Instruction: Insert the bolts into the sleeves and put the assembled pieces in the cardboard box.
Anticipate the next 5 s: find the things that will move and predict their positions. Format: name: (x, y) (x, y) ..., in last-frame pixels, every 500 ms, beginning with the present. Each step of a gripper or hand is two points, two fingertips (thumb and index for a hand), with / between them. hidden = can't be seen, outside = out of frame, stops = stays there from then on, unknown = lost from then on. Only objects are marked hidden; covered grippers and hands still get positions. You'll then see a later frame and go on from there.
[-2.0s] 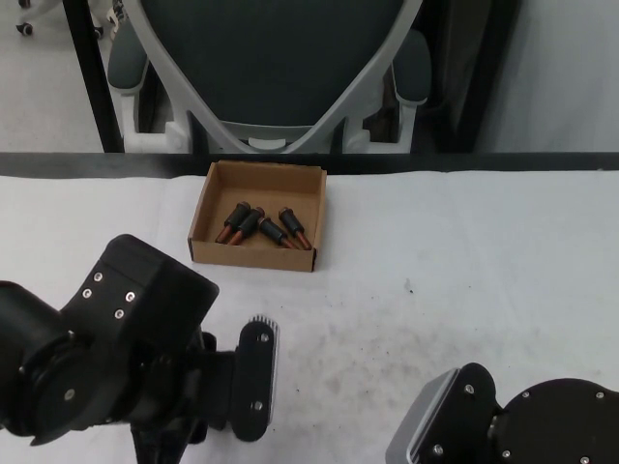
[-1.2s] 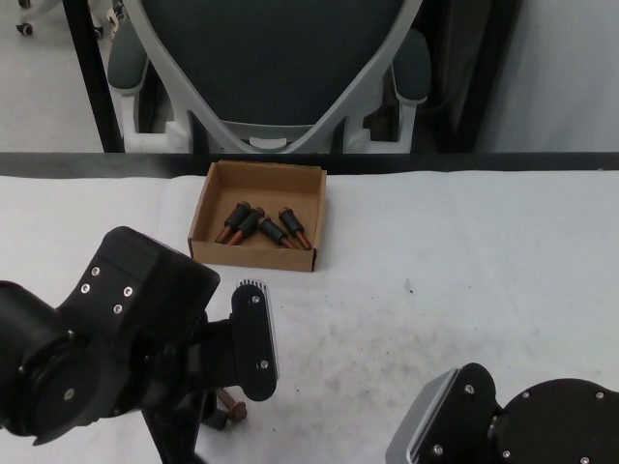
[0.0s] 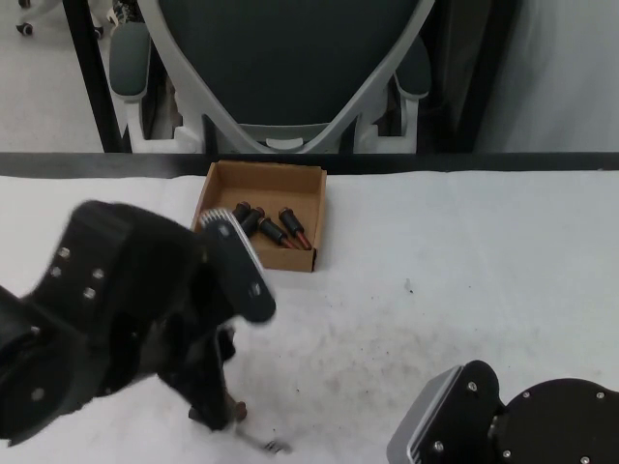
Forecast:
human hand: outside outside outside (6, 388)/(25, 396) (15, 425)/(67, 432) (18, 448)/(57, 457) (6, 400)/(11, 419) outside outside outside outside
robot's left gripper: (204, 294)/(225, 334) (164, 241)/(205, 268) (55, 262)/(111, 279) outside/(12, 288) outside outside outside outside outside outside outside
robot's right gripper: outside outside outside (522, 436)/(522, 436) (580, 401)/(581, 401) (603, 391)/(603, 391) (603, 393)/(604, 393) (603, 393)/(604, 393) (599, 417)/(600, 417) (599, 411)/(600, 411) (599, 411)/(600, 411)

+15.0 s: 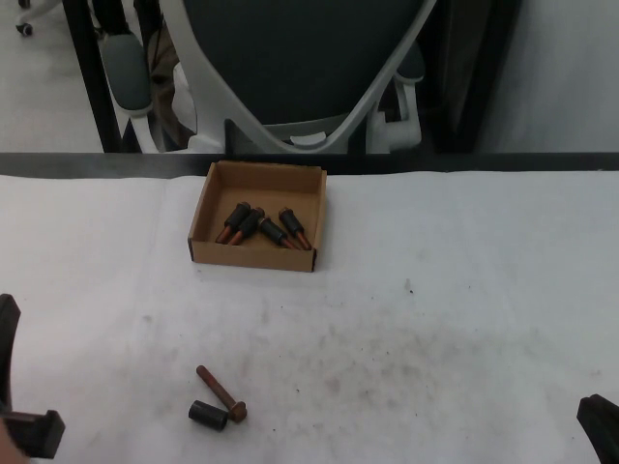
robot's left gripper: outside/(6, 313) outside/(6, 313) outside/(6, 313) outside/(13, 314) outside/(13, 314) outside/(13, 314) outside/(18, 315) outside/(18, 315) outside/(18, 315) outside/(19, 316) outside/(10, 310)
robot's right gripper: (599, 418)/(600, 418) (573, 431)/(573, 431) (570, 433)/(570, 433) (570, 436)/(570, 436) (570, 436)/(570, 436) (571, 442)/(571, 442) stops

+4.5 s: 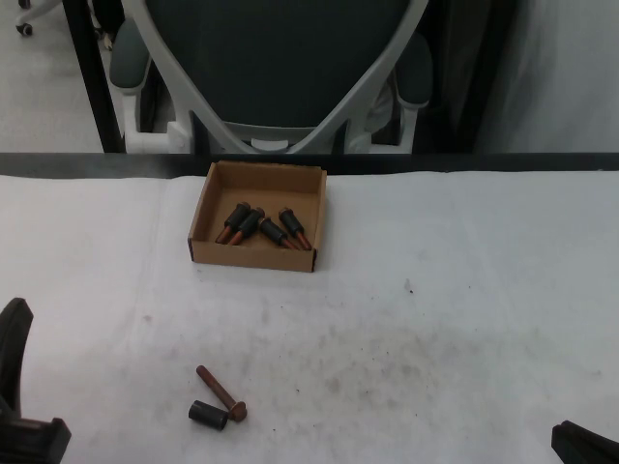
robot's left gripper: outside/(19, 316) outside/(10, 310) outside outside outside outside/(42, 312) outside/(35, 310) (17, 307)/(28, 310) (7, 304)/(40, 313) stops
robot's right gripper: (571, 444)/(572, 444) (571, 444)/(572, 444) (571, 444)/(572, 444) (571, 444)/(572, 444) (571, 444)/(572, 444) (571, 444)/(572, 444) (571, 444)/(572, 444) (571, 444)/(572, 444) (564, 447)/(564, 447) outside outside

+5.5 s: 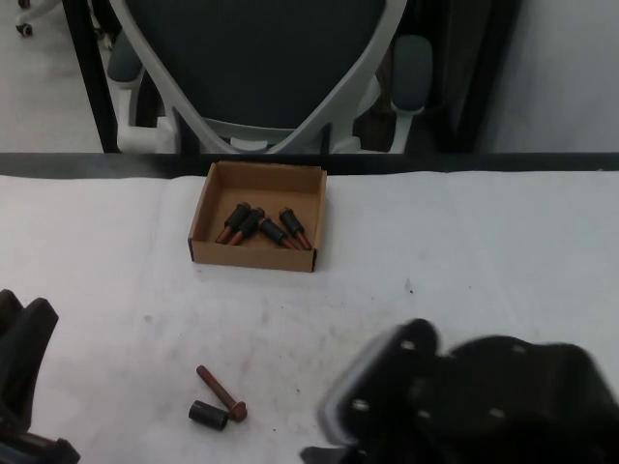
rusty bolt: (222, 393) (222, 393) (222, 392) (224, 387) (240, 387) (263, 392) hidden hidden hidden hidden hidden
robot's left gripper: (9, 309)/(44, 318) (12, 311)/(47, 320) (12, 311)/(47, 320) (12, 311)/(47, 320) (13, 313)/(48, 322) (16, 319)/(51, 327) (66, 343)/(96, 358) (180, 438)/outside outside outside outside
robot's right gripper: outside/(345, 432) (261, 420)/(285, 395) (222, 433)/(244, 409) (232, 417)/(253, 394) (247, 401)/(262, 382) (281, 418)/(294, 395) outside/(329, 449) outside outside outside outside

